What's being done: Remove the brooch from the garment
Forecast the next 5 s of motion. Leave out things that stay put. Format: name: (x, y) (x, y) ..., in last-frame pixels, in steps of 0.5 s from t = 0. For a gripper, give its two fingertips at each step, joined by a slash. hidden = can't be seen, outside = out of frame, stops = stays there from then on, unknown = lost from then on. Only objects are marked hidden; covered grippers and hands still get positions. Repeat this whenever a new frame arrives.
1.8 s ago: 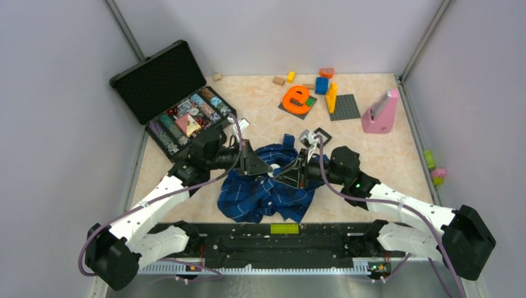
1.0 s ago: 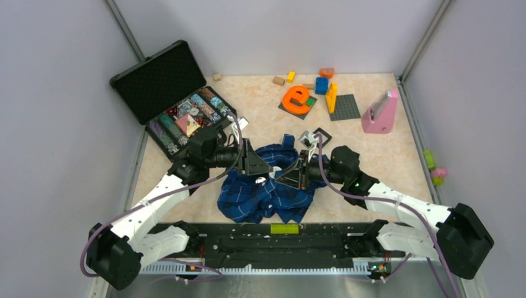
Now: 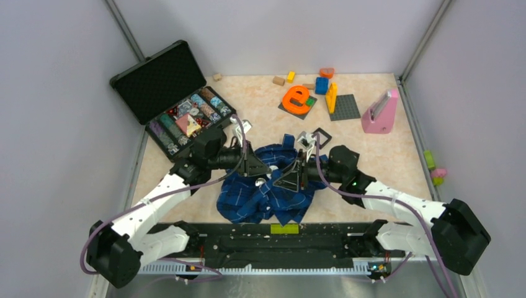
round white brooch: (272, 171) (265, 152) (224, 147) (220, 150) (219, 151) (234, 153) (246, 146) (247, 136) (256, 137) (268, 144) (271, 150)
blue plaid shirt: (270, 184) (270, 184) (270, 184) (272, 184) (249, 162) (242, 156) stops
robot's left gripper: (271, 169)/(271, 169) (262, 152)/(262, 152) (224, 149)/(224, 149) (216, 150)/(216, 150) (218, 153)/(218, 153) (225, 153)/(225, 153) (250, 151)/(250, 151) (243, 135)/(243, 135) (255, 134)/(255, 134) (266, 145)/(266, 145) (267, 146)/(267, 146)
robot's right gripper: (274, 182)/(276, 177) (276, 186)/(278, 183) (279, 181)/(288, 169) (284, 206)/(294, 197) (245, 172)/(255, 165) (259, 151)/(276, 140) (312, 130)/(332, 123) (310, 133)/(325, 123) (300, 131)/(313, 124) (280, 139)/(283, 130) (276, 150)/(275, 144)

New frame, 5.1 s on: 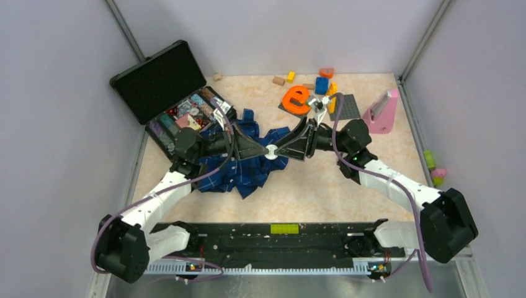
round white brooch: (271, 151) (268, 166) (273, 165) (274, 157) stops
robot's left gripper: (268, 150)/(268, 150) (266, 165)/(266, 165) (271, 163)/(271, 163) (272, 155)/(272, 155) (272, 154)/(272, 154) (273, 154)/(273, 154) (272, 151)/(272, 151) (271, 150)/(271, 150) (271, 151)/(270, 152) stops
robot's right gripper: (275, 151)/(274, 146) (276, 164)/(275, 161) (274, 165)/(274, 162) (275, 155)/(274, 152) stops

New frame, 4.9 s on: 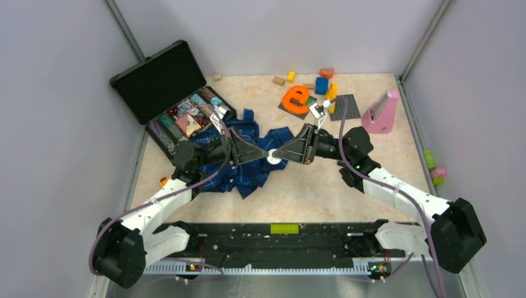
round white brooch: (274, 156) (274, 158) (273, 156) (272, 150) (271, 145) (270, 140) (269, 136) (271, 147) (269, 152) (268, 155) (263, 158)
robot's left gripper: (268, 153)/(268, 153) (269, 154)/(269, 154) (268, 152)/(268, 152) (267, 148)/(267, 148) (267, 141)/(267, 141) (266, 137)/(266, 137) (265, 132)/(265, 132) (267, 148)/(266, 147) (268, 155)/(268, 155) (267, 159)/(267, 159) (261, 160)/(261, 160)
robot's right gripper: (274, 152)/(274, 152) (273, 153)/(273, 153) (272, 152)/(272, 151) (270, 147)/(271, 147) (270, 140)/(270, 140) (270, 136)/(270, 136) (268, 131)/(268, 130) (269, 143)/(269, 143) (267, 147)/(267, 147) (280, 139)/(284, 135) (304, 136)/(324, 127)

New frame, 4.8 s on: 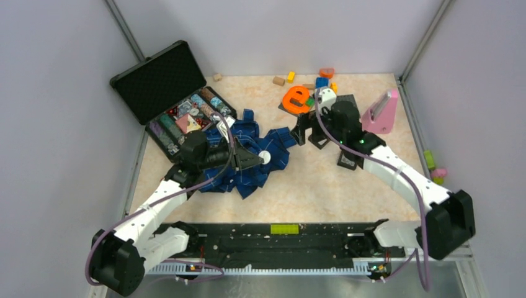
round white brooch: (264, 157) (262, 159) (261, 160) (261, 160) (261, 161) (269, 162) (286, 165) (302, 168) (302, 168) (302, 168) (306, 165)
small black square box: (320, 137) (320, 137) (320, 137) (318, 140) (316, 144) (313, 150) (310, 158) (307, 165) stops
robot's left gripper: (263, 160)/(263, 160) (260, 164)/(260, 164) (260, 163)/(260, 163) (260, 163)/(260, 163) (260, 164)/(260, 164) (271, 168)/(271, 168) (288, 169)/(288, 169) (302, 169)/(302, 169) (306, 166)/(306, 166) (300, 167)/(304, 166) (286, 166)/(292, 165)
robot's right gripper: (292, 131)/(312, 124) (317, 130)/(335, 124) (312, 132)/(327, 128) (304, 140)/(320, 134) (307, 145)/(321, 138) (303, 150)/(316, 147) (304, 161)/(315, 163) (306, 157)/(315, 161) (305, 157)/(312, 162) (305, 158)/(312, 163) (308, 161)/(317, 166)

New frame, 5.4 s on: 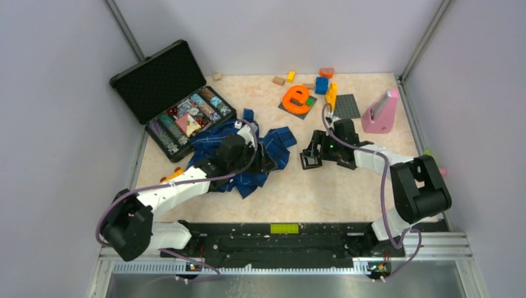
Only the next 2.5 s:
robot's left gripper: (268, 165)/(277, 165) (244, 165)/(260, 164) (198, 162)/(220, 158) (164, 162)/(184, 153) (179, 148)/(199, 145) (180, 140)/(202, 138)
robot's right gripper: (305, 155)/(318, 157) (304, 149)/(324, 150) (333, 137)/(357, 138) (353, 145)/(377, 148) (354, 142)/(377, 145) (353, 141)/(376, 144)

